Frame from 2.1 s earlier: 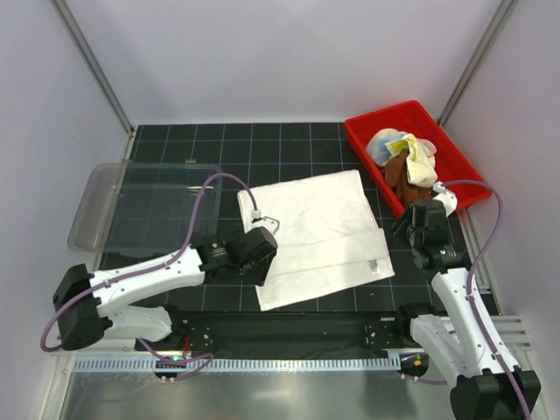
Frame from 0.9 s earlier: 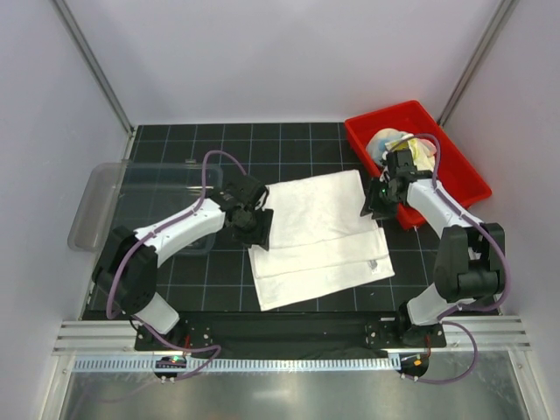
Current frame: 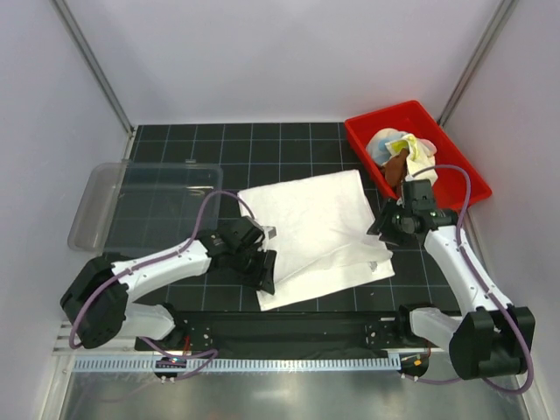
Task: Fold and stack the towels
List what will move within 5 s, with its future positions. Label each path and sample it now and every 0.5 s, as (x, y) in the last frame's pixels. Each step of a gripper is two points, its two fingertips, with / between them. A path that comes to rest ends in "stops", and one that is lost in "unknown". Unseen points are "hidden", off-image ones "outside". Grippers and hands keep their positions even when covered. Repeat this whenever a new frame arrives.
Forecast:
robot's left gripper: (261, 289)/(273, 291) (249, 243)/(265, 243) (257, 236)/(271, 238) (251, 253)/(264, 255) (248, 228)/(261, 230) (255, 266)/(268, 268) (241, 236)/(255, 238) (247, 275)/(261, 276) (253, 284)/(263, 285) stops
robot's right gripper: (369, 232)/(380, 238) (371, 212)/(384, 218) (368, 204)/(377, 207) (375, 240)/(383, 244) (369, 240)/(379, 244) (377, 245)/(389, 250) (368, 251)/(379, 257) (372, 256)/(379, 259) (376, 255)/(376, 256) (376, 243)/(377, 243) (375, 240)/(376, 241)

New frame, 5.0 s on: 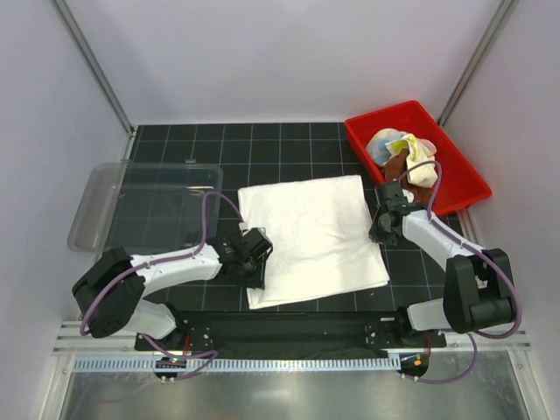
white towel: (311, 240) (311, 240) (311, 240) (311, 240) (304, 240) (299, 238) stops
robot's left gripper: (255, 286)/(263, 286) (256, 227)/(269, 228) (258, 214)/(270, 216) (330, 269)/(339, 274) (323, 277)/(331, 280) (320, 274)/(329, 277) (340, 280)/(347, 283) (337, 283)/(344, 285) (338, 283)/(345, 285) (342, 281)/(349, 283) (309, 231)/(324, 235)
robot's right gripper: (375, 240)/(376, 241) (368, 203)/(381, 208) (355, 184)/(366, 186) (352, 181)/(363, 183) (352, 187)/(361, 189) (352, 189)/(361, 191) (353, 188)/(362, 190) (359, 185)/(359, 185) (357, 180)/(357, 180) (355, 173)/(362, 174) (370, 190)/(375, 191)

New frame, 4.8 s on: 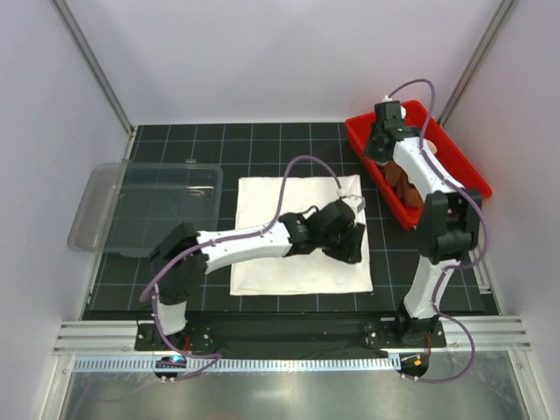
robot's left gripper: (346, 253)/(359, 258) (263, 255)/(277, 257) (249, 274)/(263, 275) (255, 249)/(271, 250) (258, 180)/(263, 181) (240, 182)/(244, 183) (245, 177)/(255, 180) (253, 159)/(265, 167) (250, 176)/(258, 183) (243, 179)/(250, 185) (241, 180)/(249, 187)
robot's right gripper: (365, 158)/(371, 159) (369, 238)/(374, 240) (357, 241)/(362, 244) (369, 249)/(374, 253) (357, 196)/(363, 199) (363, 211)/(367, 213) (353, 187)/(365, 190) (337, 175)/(348, 172) (343, 173)/(351, 164) (347, 180)/(353, 172) (349, 180)/(354, 172)

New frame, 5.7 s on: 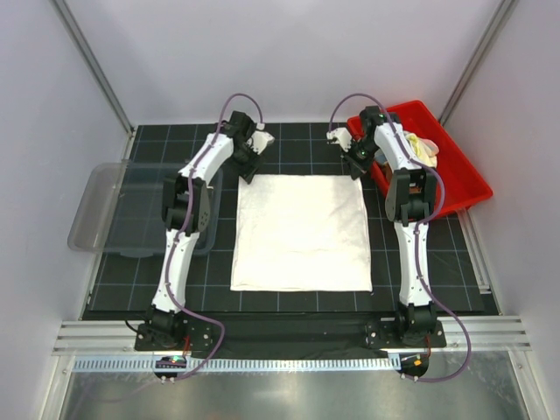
white towel: (301, 234) (301, 234) (301, 234) (301, 230) (299, 217) (299, 213) (300, 203) (300, 212) (300, 220) (300, 227) (300, 229)
robot's left gripper: (240, 174)/(250, 182) (240, 168)/(250, 175) (244, 174)/(253, 180) (250, 176)/(250, 176) (246, 159)/(246, 159) (244, 155)/(244, 155) (244, 150)/(244, 150) (243, 161)/(243, 161) (241, 192)/(241, 192) (244, 207)/(244, 207) (241, 215)/(241, 215)
robot's right gripper: (353, 178)/(353, 178) (352, 179)/(353, 179) (351, 179)/(351, 179) (352, 177)/(352, 177) (356, 159)/(356, 159) (359, 158)/(359, 157) (362, 149)/(362, 149) (368, 159)/(368, 158) (364, 190)/(365, 189) (372, 206)/(372, 206) (370, 217)/(370, 217)

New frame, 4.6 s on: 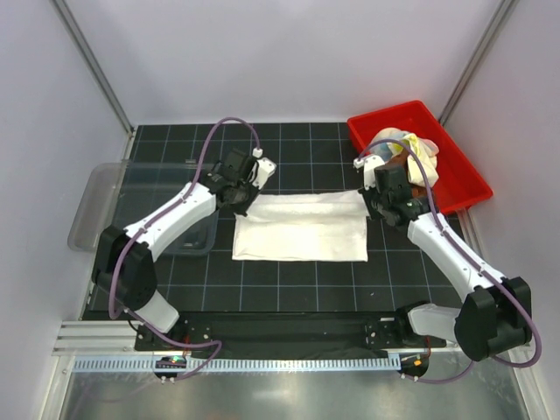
robot's left gripper: (244, 208)/(244, 208) (240, 216)/(240, 216) (240, 219)/(240, 219) (241, 228)/(241, 228) (233, 232)/(243, 238) (233, 238)/(244, 243) (238, 227)/(250, 229) (235, 253)/(246, 254) (256, 209)/(269, 210) (243, 218)/(255, 219) (231, 221)/(253, 220)
robot's right gripper: (372, 206)/(373, 206) (370, 217)/(370, 217) (371, 226)/(371, 226) (374, 229)/(382, 229) (362, 216)/(375, 218) (363, 246)/(374, 250) (363, 233)/(373, 237) (362, 248)/(371, 254) (336, 227)/(348, 232) (350, 249)/(355, 252) (352, 238)/(359, 242)

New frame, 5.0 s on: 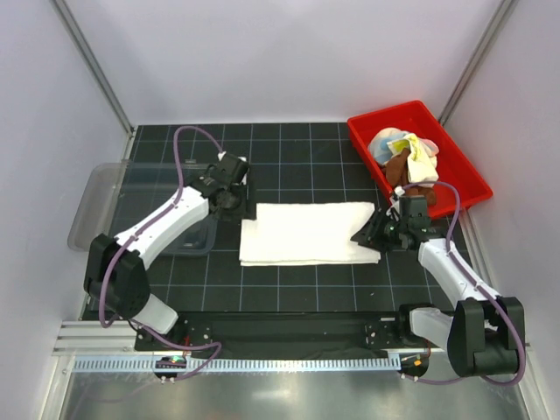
white towel: (309, 234) (309, 234) (317, 236) (318, 236) (320, 236) (304, 232) (261, 221) (223, 210) (207, 209) (197, 208) (180, 210)
robot's left gripper: (231, 218)/(253, 217) (236, 232)/(256, 228) (238, 236)/(257, 233) (248, 243)/(263, 239) (262, 238)/(264, 238) (246, 227)/(248, 227) (215, 200)/(217, 200) (155, 189)/(157, 189) (138, 196)/(140, 196) (124, 198)/(126, 198) (115, 209)/(116, 209)
robot's right gripper: (352, 238)/(359, 243) (316, 224)/(321, 226) (329, 235)/(333, 238) (331, 235)/(335, 238) (330, 233)/(340, 239) (330, 207)/(351, 218) (332, 212)/(353, 223) (333, 214)/(356, 224) (334, 215)/(357, 223) stops

